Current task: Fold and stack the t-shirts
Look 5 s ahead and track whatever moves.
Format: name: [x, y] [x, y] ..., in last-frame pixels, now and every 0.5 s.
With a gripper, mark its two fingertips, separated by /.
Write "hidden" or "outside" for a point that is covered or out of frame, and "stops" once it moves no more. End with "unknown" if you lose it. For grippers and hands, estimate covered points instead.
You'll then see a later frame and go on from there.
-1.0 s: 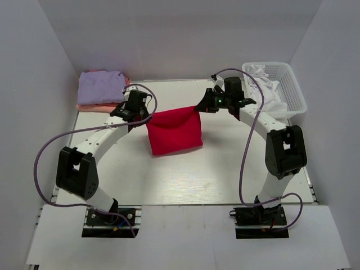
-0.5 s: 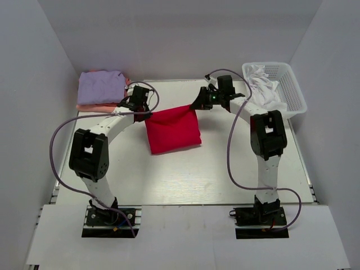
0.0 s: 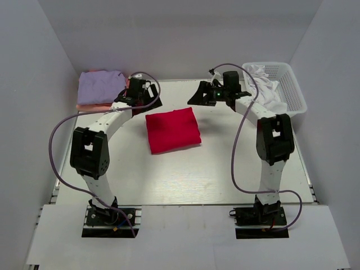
robot's left gripper: [145, 110]/[161, 104] [150, 119]/[164, 115] [149, 118]/[162, 112] [148, 106]/[163, 101] [164, 131]/[176, 127] [164, 146]/[176, 142] [163, 146]/[175, 142] [152, 132]/[166, 127] [137, 137]/[152, 130] [138, 142]/[150, 137] [151, 131]/[151, 131]
robot's right gripper: [188, 103]/[196, 104] [179, 109]/[186, 110] [178, 107]/[185, 110] [185, 98]/[194, 97] [175, 126]/[183, 126] [175, 141]/[183, 143] [185, 139]/[191, 142] [191, 131]/[199, 132] [199, 135]/[209, 134] [204, 140]/[214, 138] [203, 142]/[213, 139]

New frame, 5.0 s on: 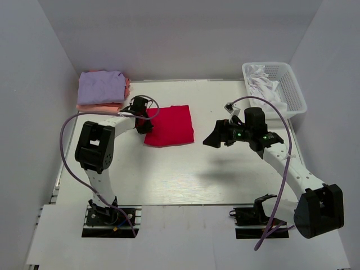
red t-shirt: [169, 126] [160, 114] [139, 86] [122, 77] [113, 73] [104, 80] [101, 83] stops
robot's left gripper: [150, 132]/[150, 132] [146, 108]/[146, 108] [129, 72]/[129, 72] [108, 55]/[108, 55] [98, 58]/[98, 58] [81, 74]/[86, 74] [74, 76]/[91, 75] [97, 76]/[114, 74] [113, 85]/[129, 82] [136, 121]/[152, 120] [140, 143]/[155, 141]
robot's right gripper: [203, 142]/[213, 139] [203, 140]/[213, 138] [202, 138]/[213, 137] [200, 135]/[212, 135] [199, 128]/[210, 129] [196, 125]/[208, 127] [195, 126]/[206, 127] [199, 130]/[210, 131] [204, 132]/[216, 132] [209, 146]/[221, 146] [216, 150]/[230, 149]

